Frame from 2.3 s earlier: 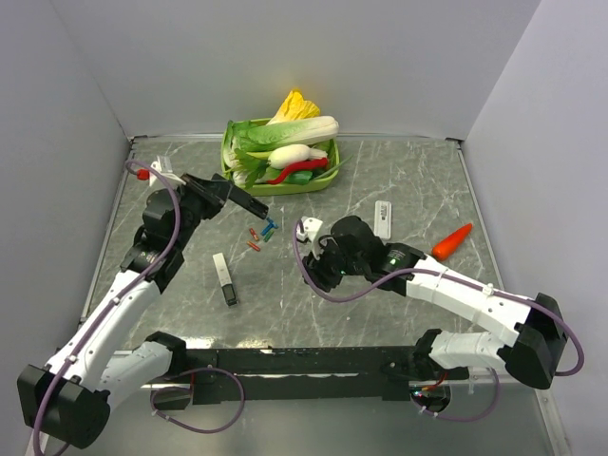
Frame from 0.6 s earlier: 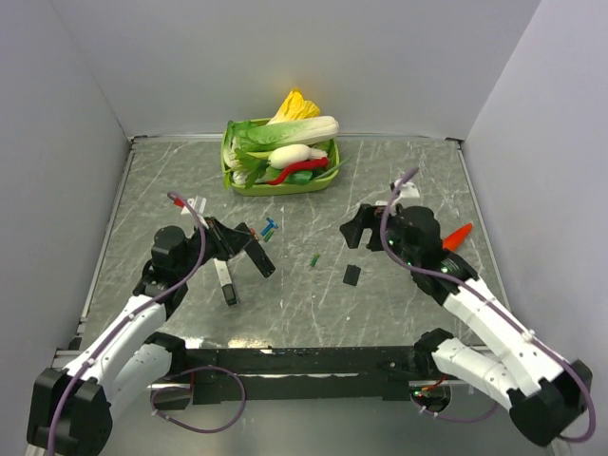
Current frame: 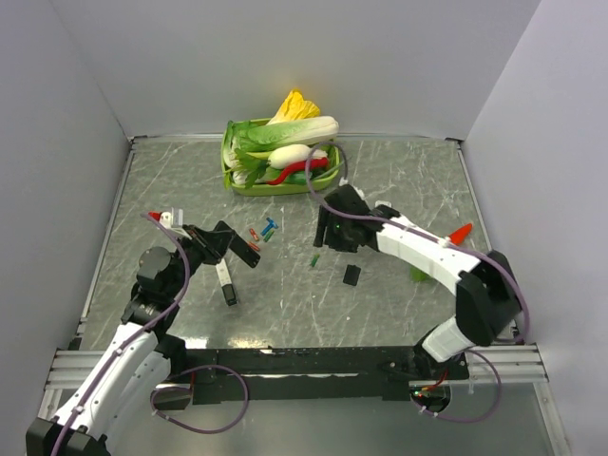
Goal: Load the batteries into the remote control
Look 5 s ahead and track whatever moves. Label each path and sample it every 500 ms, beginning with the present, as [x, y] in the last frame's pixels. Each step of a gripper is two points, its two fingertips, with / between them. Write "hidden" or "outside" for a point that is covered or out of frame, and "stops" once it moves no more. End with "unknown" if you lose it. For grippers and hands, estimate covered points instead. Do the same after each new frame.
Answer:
black remote control: [237, 244] [237, 246] [237, 246] [237, 246] [237, 246] [252, 255] [262, 262] stops
green battery: [314, 259] [314, 259] hidden hidden hidden [306, 250] [293, 260] [282, 270] stops
robot's left gripper: [230, 230]/[232, 230] [227, 231]/[230, 231] [229, 233]/[231, 233] [229, 233]/[231, 233] [230, 233]/[232, 233] [244, 241]/[246, 241] [255, 247]/[256, 246] stops
robot's right gripper: [316, 244]/[337, 247] [314, 260]/[327, 263] [313, 263]/[323, 265] [310, 264]/[319, 266] [315, 266]/[318, 266] [322, 266]/[324, 266] [293, 265]/[294, 263] [296, 281]/[297, 280] stops

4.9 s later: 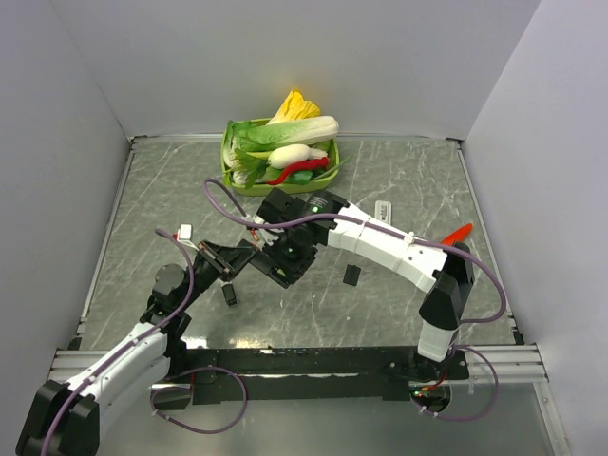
robot's right gripper: [293, 280]/[294, 279] [291, 280]/[293, 279] [288, 284]/[294, 277] [285, 287]/[296, 275] [285, 282]/[304, 257] [307, 292]/[312, 257] [302, 283]/[302, 264] [300, 286]/[298, 272] [297, 288]/[296, 275] [294, 287]/[293, 275] [293, 283]/[292, 274]

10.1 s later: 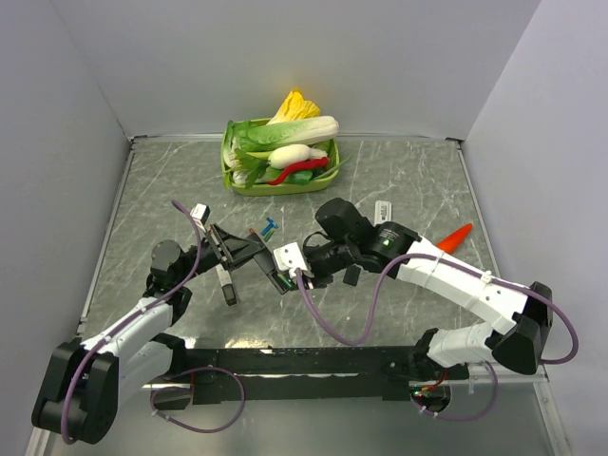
robot's right gripper: [290, 289]/[286, 277] [288, 289]/[284, 278] [287, 287]/[283, 273] [286, 287]/[282, 272] [283, 296]/[278, 282] [282, 295]/[277, 282] [282, 294]/[278, 282] [280, 295]/[276, 283] [282, 263]/[284, 256] [281, 277]/[285, 271] [290, 283]/[295, 277]

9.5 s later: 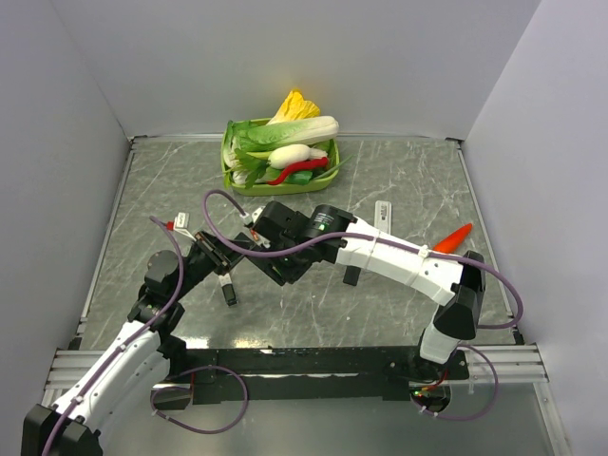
black remote control: [260, 259] [260, 259] [260, 260] [261, 260] [263, 261] [267, 265] [282, 278] [288, 283] stops
green battery: hidden hidden [276, 269] [276, 268] [278, 270] [283, 276] [295, 291] hidden [301, 294] stops
robot's left gripper: [253, 243]/[254, 242] [252, 241]/[252, 240] [251, 246]/[252, 245] [250, 246]/[251, 245] [249, 247]/[250, 246] [257, 252]/[258, 250] [276, 266]/[277, 264] [272, 277]/[283, 267] [249, 276]/[269, 259] [221, 256]/[245, 244] [211, 254]/[236, 243]
robot's right gripper: [287, 276]/[288, 276] [285, 273]/[285, 272] [287, 272]/[288, 272] [284, 271]/[284, 271] [285, 271]/[285, 271] [293, 275]/[306, 262] [293, 286]/[309, 270] [299, 294]/[314, 277] [306, 293]/[313, 284] [296, 290]/[301, 283] [298, 296]/[301, 291]

